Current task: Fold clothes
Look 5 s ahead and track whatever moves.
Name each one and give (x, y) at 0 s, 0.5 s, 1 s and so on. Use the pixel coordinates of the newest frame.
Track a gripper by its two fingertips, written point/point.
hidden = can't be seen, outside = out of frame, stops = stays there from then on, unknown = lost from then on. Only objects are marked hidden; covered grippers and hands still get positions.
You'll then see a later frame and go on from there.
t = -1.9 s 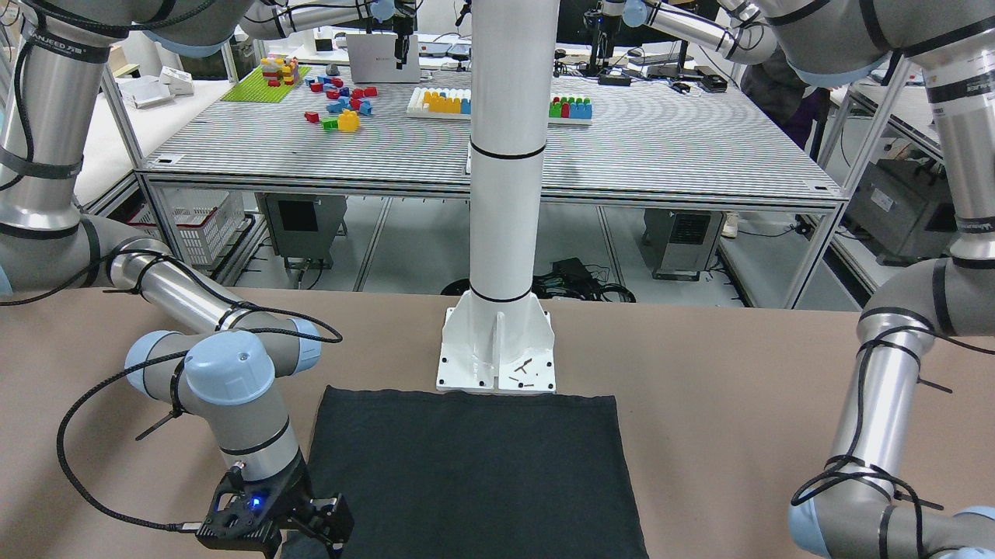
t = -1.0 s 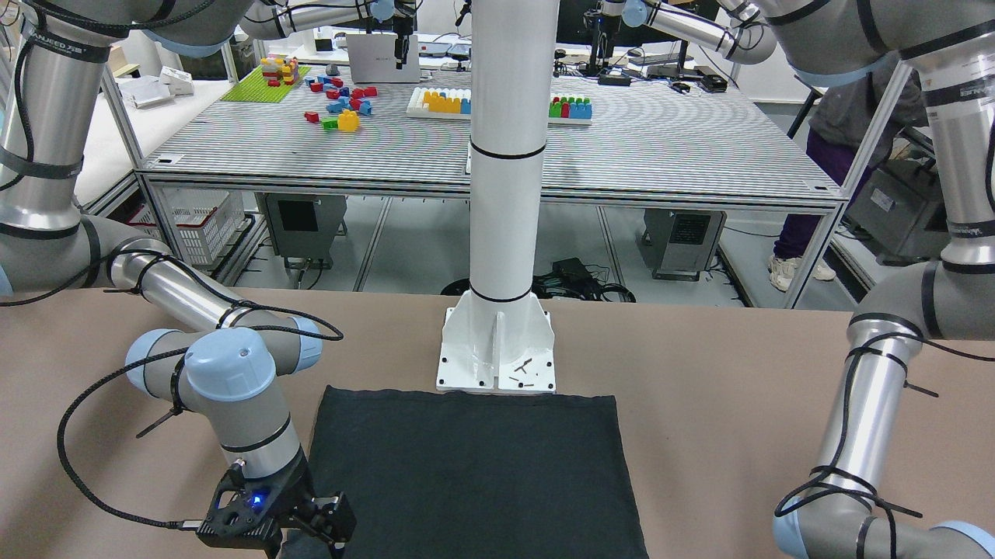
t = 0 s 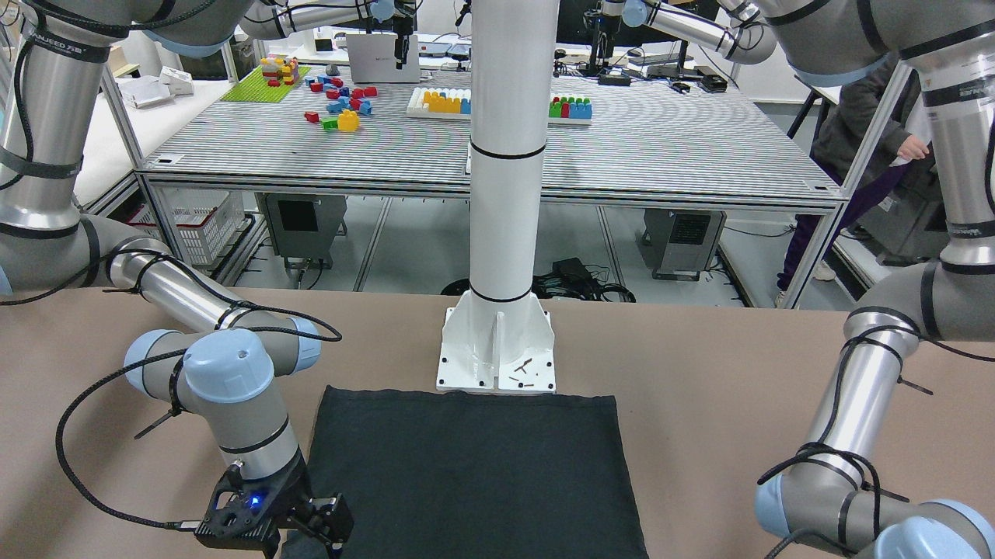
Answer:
left gripper: (272, 553)/(334, 557) (272, 553)/(334, 557) (272, 553)/(333, 557) (272, 553)/(333, 557) (272, 552)/(334, 557) (271, 552)/(332, 556) (271, 551)/(332, 556) (276, 549)/(335, 555) (284, 537)/(341, 545) (291, 515)/(346, 525) (299, 485)/(347, 495)

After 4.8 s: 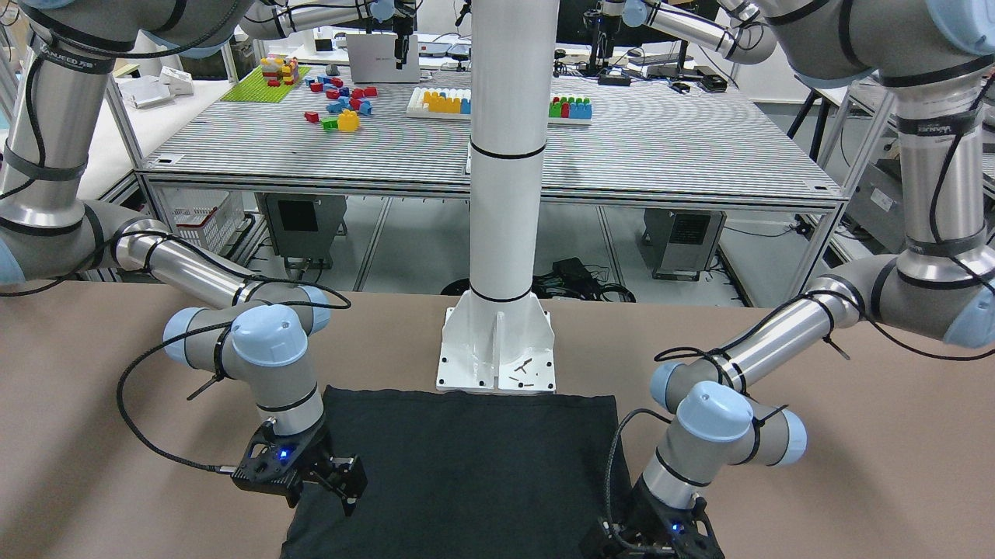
left gripper: (295, 503)/(348, 514) (303, 464)/(346, 473) (310, 425)/(344, 432) (318, 386)/(342, 391) (325, 387)/(335, 389) (328, 384)/(334, 386) (331, 379)/(337, 380) (333, 373)/(339, 375) (335, 371)/(341, 373) (335, 371)/(342, 373) (338, 363)/(344, 365)
right gripper: outside outside outside (594, 478)/(639, 489) (595, 482)/(640, 491) (596, 463)/(636, 472) (597, 435)/(629, 443) (598, 407)/(622, 414) (601, 396)/(617, 400) (605, 395)/(615, 398) (613, 386)/(619, 387)

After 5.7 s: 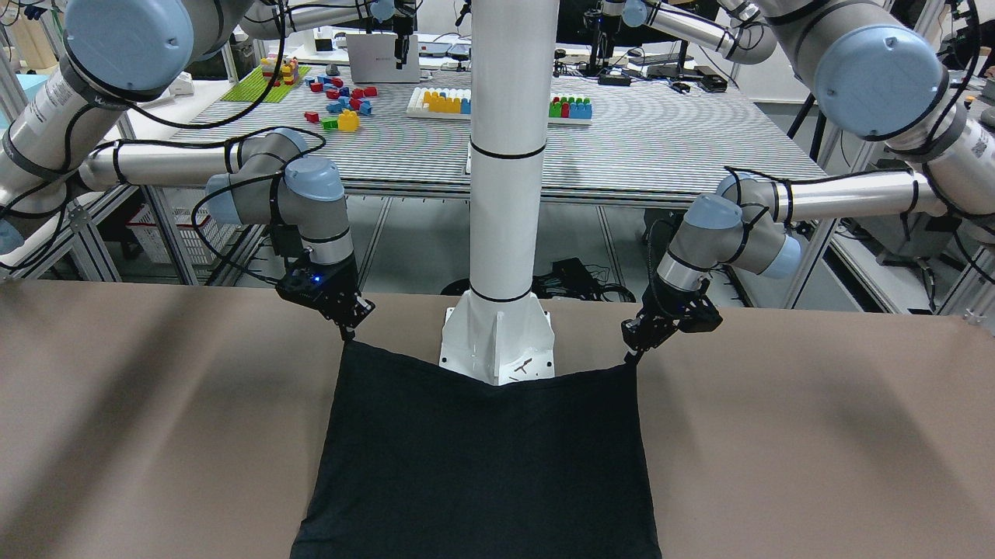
black cloth: (480, 477) (478, 491) (475, 505) (472, 521) (469, 538) (466, 554) (412, 554) (357, 554) (335, 555) stops
left gripper: (345, 339)/(351, 340) (315, 381)/(321, 383) (284, 424)/(291, 426) outside outside outside outside outside outside outside (298, 545)/(331, 553)
right gripper: (628, 359)/(634, 360) (640, 406)/(647, 408) (653, 454)/(660, 455) outside outside outside outside outside outside outside outside

